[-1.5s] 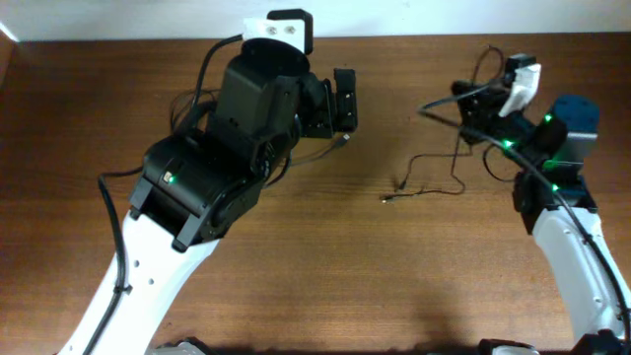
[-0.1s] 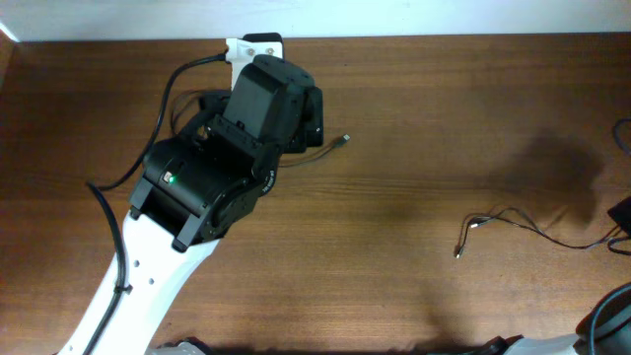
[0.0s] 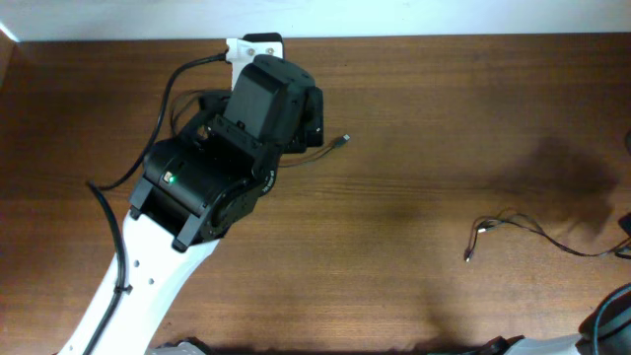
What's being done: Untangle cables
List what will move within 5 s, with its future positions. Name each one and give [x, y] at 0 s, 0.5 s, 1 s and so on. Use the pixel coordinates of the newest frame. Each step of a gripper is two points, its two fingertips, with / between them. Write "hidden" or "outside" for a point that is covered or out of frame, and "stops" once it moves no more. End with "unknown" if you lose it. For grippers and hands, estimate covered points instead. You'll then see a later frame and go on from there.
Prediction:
thin black cable with tie: [550, 238] [554, 247] [557, 255] stops
robot's left gripper: [237, 101]/[306, 99] [241, 101]/[309, 99] [233, 98]/[301, 94] [100, 117]/[160, 89] [151, 117]/[194, 105] [157, 107]/[198, 95] [165, 112]/[182, 106] [177, 109]/[177, 109] [205, 120]/[213, 117] [208, 124]/[215, 123] [208, 132]/[219, 129]
robot's right gripper: outside outside outside [417, 127]/[455, 121] [339, 171]/[373, 153] [341, 175]/[375, 158] stops

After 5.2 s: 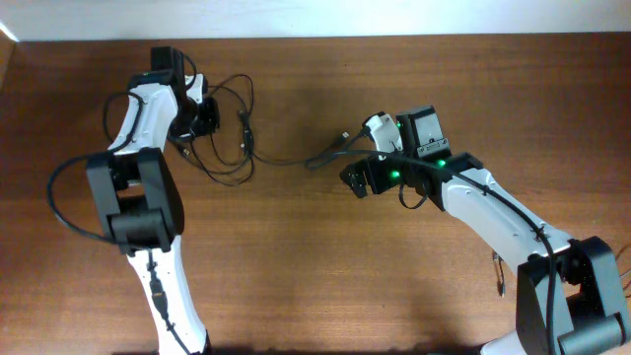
long thin black cable: [215, 132] [185, 122] [203, 146] [232, 154] [254, 151] [260, 151] [273, 160] [289, 163] [325, 154] [365, 144] [406, 133]
thick black USB cable: [248, 142] [240, 150] [254, 169] [265, 179] [264, 179] [264, 179] [266, 179] stops
robot's left gripper: [215, 129]/[215, 129] [129, 33]/[129, 33] [210, 45]/[210, 45] [161, 64]/[161, 64] [235, 67]/[235, 67] [205, 87]/[205, 87] [240, 107]/[240, 107] [276, 115]/[287, 112] [169, 129]/[217, 102] [153, 133]/[200, 103] [153, 132]/[200, 102]
robot's right gripper: [342, 175]/[376, 158] [334, 137]/[370, 117] [309, 134]/[322, 89] [307, 142]/[316, 93] [267, 157]/[277, 105] [267, 110]/[267, 110] [261, 91]/[261, 91] [264, 86]/[264, 86] [264, 66]/[264, 66] outside outside

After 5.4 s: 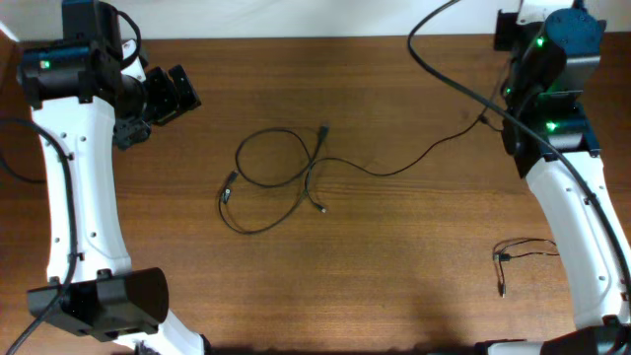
long thin black cable: [426, 148] [452, 160] [432, 148] [421, 149] [416, 150] [416, 151] [433, 112] [446, 99] [456, 95] [459, 96] [451, 104]
thick black USB cable: [270, 179] [271, 179] [271, 179] [271, 179] [271, 179] [271, 179] [277, 176] [286, 173] [295, 171] stops
robot's left gripper: [153, 132]/[200, 102] [153, 132]/[200, 103] [153, 132]/[200, 103] [153, 133]/[200, 103] [153, 132]/[200, 103] [153, 132]/[200, 102] [153, 131]/[200, 102] [219, 103]/[255, 114] [249, 99]/[282, 120] [285, 112]/[328, 118] [297, 124]/[338, 131]
robot's right gripper: outside [596, 45]/[597, 45] [475, 37]/[475, 37] [464, 93]/[480, 96] [457, 106]/[484, 110] [470, 117]/[470, 117] [515, 44]/[515, 44] [480, 40]/[480, 40] outside [542, 6]/[542, 6] [538, 10]/[538, 10]

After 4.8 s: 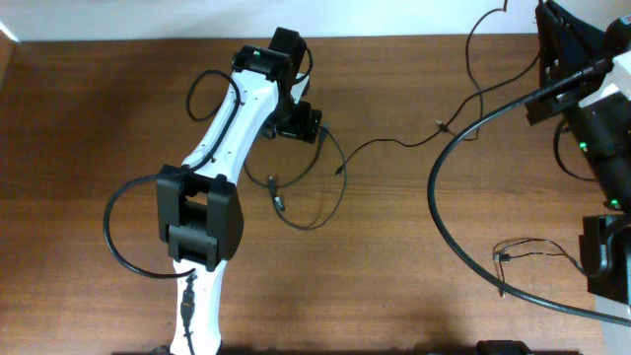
long thin black cable: [457, 99] [442, 111] [443, 118] [435, 122] [443, 123] [432, 116] [395, 109] [381, 106] [421, 116] [461, 125] [493, 141]
thick black USB cable: [298, 173] [297, 175] [289, 190] [286, 181] [294, 183] [303, 182] [301, 180] [297, 179] [305, 178] [313, 177] [325, 175]
robot's left gripper: [268, 130]/[311, 138] [303, 117]/[344, 127] [264, 165]/[299, 187] [271, 167]/[292, 181] [280, 161]/[298, 175] [312, 150]/[326, 164] [261, 125]/[303, 129] [280, 126]/[321, 127] [289, 162]/[326, 175] [289, 152]/[326, 168] [292, 142]/[329, 160]
robot's right gripper: [539, 8]/[540, 8] [532, 10]/[532, 10] [536, 8]/[536, 8] [532, 11]/[532, 11] [555, 2]/[555, 2] [507, 9]/[507, 8] [411, 10]/[411, 10] [438, 19]/[439, 19] outside outside outside

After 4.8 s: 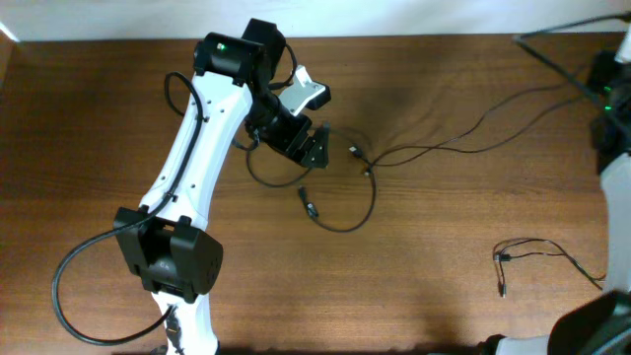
long thin black cable: [485, 130] [506, 157] [521, 179] [523, 182] [523, 182] [523, 182] [522, 182] [521, 181] [517, 179] stops
thick black USB cable: [317, 177] [337, 173] [349, 171] [349, 171] [349, 171] [349, 171] [349, 170] [347, 167] [344, 167] [338, 167] [334, 169]
robot's left gripper: [291, 145]/[328, 163] [293, 138]/[330, 157] [294, 136]/[330, 155] [293, 133]/[332, 147] [319, 137]/[358, 143] [320, 136]/[356, 140] [326, 102]/[351, 135] [348, 121]/[355, 132] [336, 129]/[336, 129] [334, 133]/[334, 133] [318, 142]/[318, 142]
robot's right gripper: [629, 44]/[629, 44] outside outside [461, 111]/[492, 114] [411, 134]/[445, 132] [414, 133]/[449, 130] [416, 132]/[451, 129] [416, 131]/[451, 128] [425, 131]/[465, 131] [410, 150]/[443, 152] [403, 164]/[434, 166]

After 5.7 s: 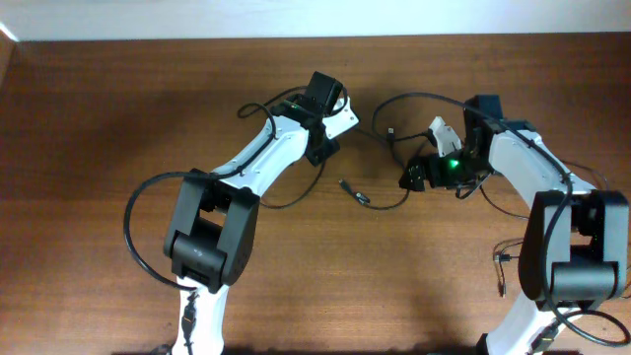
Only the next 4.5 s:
long thin black cable: [515, 180] [515, 180] [515, 180] [509, 178] [500, 174] [497, 174] stops
thick black USB cable: [336, 171] [336, 171] [336, 171] [329, 163] [318, 152] [315, 155] [315, 155] [315, 155] [315, 155] [312, 148]
robot's left gripper: [318, 142]/[318, 142] [318, 143]/[318, 143] [317, 145]/[317, 145] [314, 141]/[314, 141] [276, 114]/[276, 114] [291, 121]/[291, 121] [292, 121]/[292, 121] [292, 121]/[292, 121] [292, 121]/[292, 121] [285, 113]/[285, 113]
robot's right gripper: [401, 183]/[435, 182] [401, 181]/[434, 180] [401, 180]/[436, 178] [402, 180]/[436, 179] [400, 179]/[434, 178] [393, 163]/[424, 163] [394, 169]/[426, 170] [405, 166]/[431, 172] stops

